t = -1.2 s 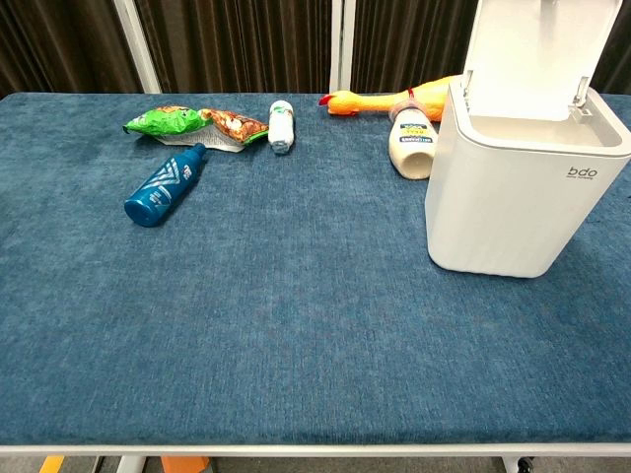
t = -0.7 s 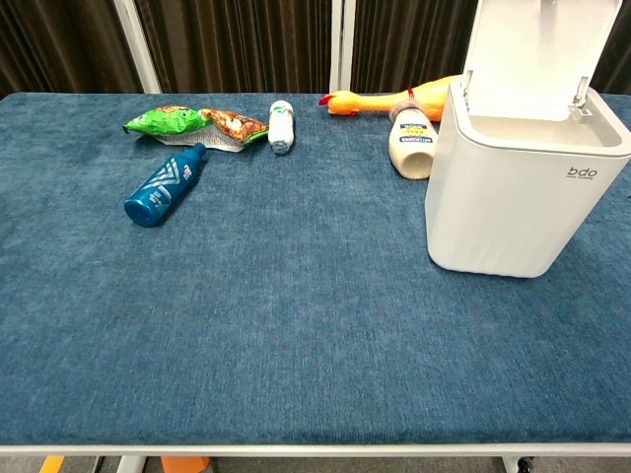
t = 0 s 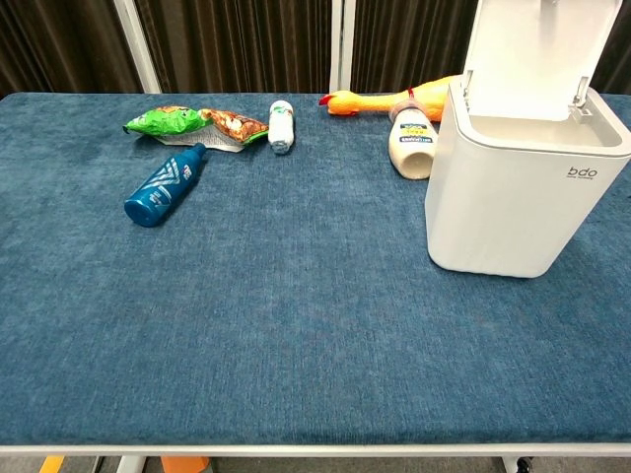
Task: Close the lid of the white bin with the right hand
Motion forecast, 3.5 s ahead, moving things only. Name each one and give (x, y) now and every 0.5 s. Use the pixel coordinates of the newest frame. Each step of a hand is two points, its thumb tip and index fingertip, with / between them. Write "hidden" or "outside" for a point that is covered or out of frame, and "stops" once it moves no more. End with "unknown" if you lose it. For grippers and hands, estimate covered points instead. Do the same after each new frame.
white bin lid: (535, 53) (535, 53) (539, 56) (542, 67) (538, 100) (532, 112) stops
right hand: outside outside outside outside (551, 98)/(529, 72) (542, 122)/(524, 95) (558, 106)/(539, 77) outside

